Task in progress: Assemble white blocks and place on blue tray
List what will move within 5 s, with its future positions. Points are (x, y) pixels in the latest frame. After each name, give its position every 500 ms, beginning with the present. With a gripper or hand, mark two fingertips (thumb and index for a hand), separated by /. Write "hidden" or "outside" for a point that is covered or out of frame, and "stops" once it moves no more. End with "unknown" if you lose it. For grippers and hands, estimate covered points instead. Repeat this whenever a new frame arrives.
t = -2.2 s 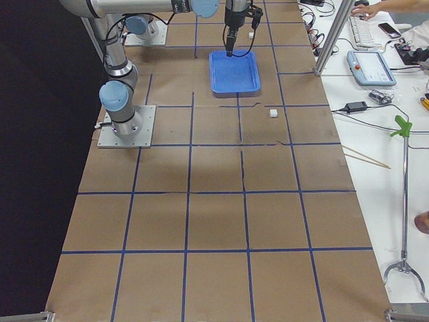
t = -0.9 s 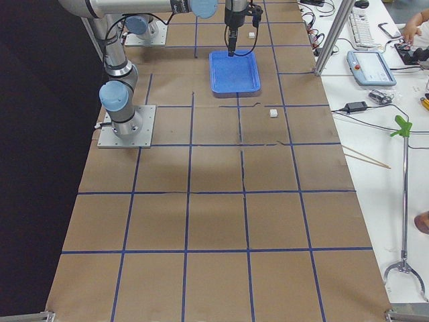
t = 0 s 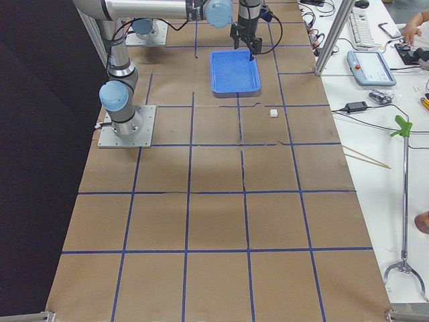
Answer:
small white block: (273, 113) (273, 113) (273, 113) (273, 113) hidden hidden hidden hidden hidden hidden (278, 99)
small white block: hidden hidden hidden (251, 35) (247, 40) (243, 46) (238, 53) (234, 63) (231, 68) hidden hidden
robot's left gripper: (238, 1)/(239, 9) (247, 19)/(248, 27) (249, 29)/(250, 37) (249, 35)/(249, 40) (250, 35)/(250, 38) (248, 39)/(246, 43) (238, 53)/(233, 54) (233, 63)/(227, 63) (233, 70)/(228, 70) stops
robot's right gripper: (237, 50)/(251, 61) (252, 59)/(271, 65) (270, 77)/(290, 78) (271, 87)/(290, 88) (269, 98)/(287, 98) (266, 109)/(283, 108) (264, 113)/(280, 112) (266, 113)/(280, 112) (270, 113)/(278, 112) (275, 109)/(282, 109) (276, 97)/(283, 97)

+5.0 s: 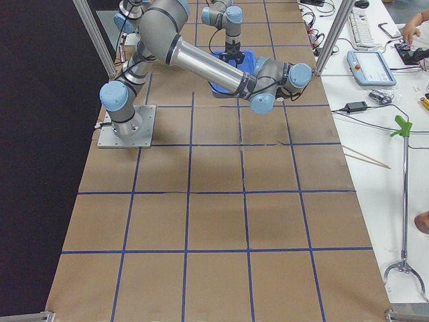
small white block: (279, 99) (272, 92) (265, 84) (256, 74) (244, 68) hidden hidden hidden hidden (230, 75) (230, 75)
person's hand: (420, 36)/(410, 44) (420, 36)/(410, 44) (420, 36)/(410, 44) (420, 36)/(410, 44) (420, 36)/(410, 44) (421, 32)/(412, 40) (422, 30)/(414, 36) outside outside outside outside
robot's left gripper: (234, 70)/(226, 70) (238, 62)/(225, 62) (231, 27)/(217, 28) outside outside outside outside outside outside stops
robot's right gripper: (276, 98)/(283, 98) (267, 87)/(274, 87) (260, 83)/(267, 84) (252, 74)/(259, 74) (241, 67)/(247, 67) (232, 74)/(238, 74) (229, 76)/(234, 76) stops

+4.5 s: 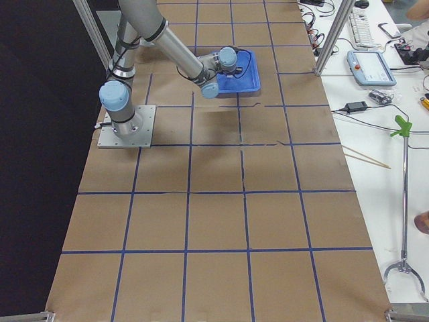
robot's right gripper: (227, 74)/(232, 75) (227, 74)/(232, 74) (226, 75)/(232, 75) (226, 75)/(232, 75) (227, 74)/(232, 75) (227, 74)/(233, 75) (226, 74)/(233, 74) (226, 73)/(233, 73) (229, 70)/(243, 70) (237, 64)/(253, 66) (244, 57)/(260, 66)

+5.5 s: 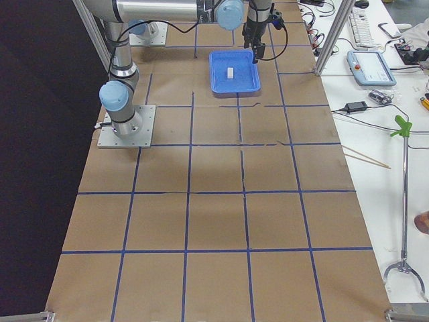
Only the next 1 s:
robot's right gripper: (246, 49)/(254, 63) (235, 38)/(234, 53) (233, 38)/(232, 51)

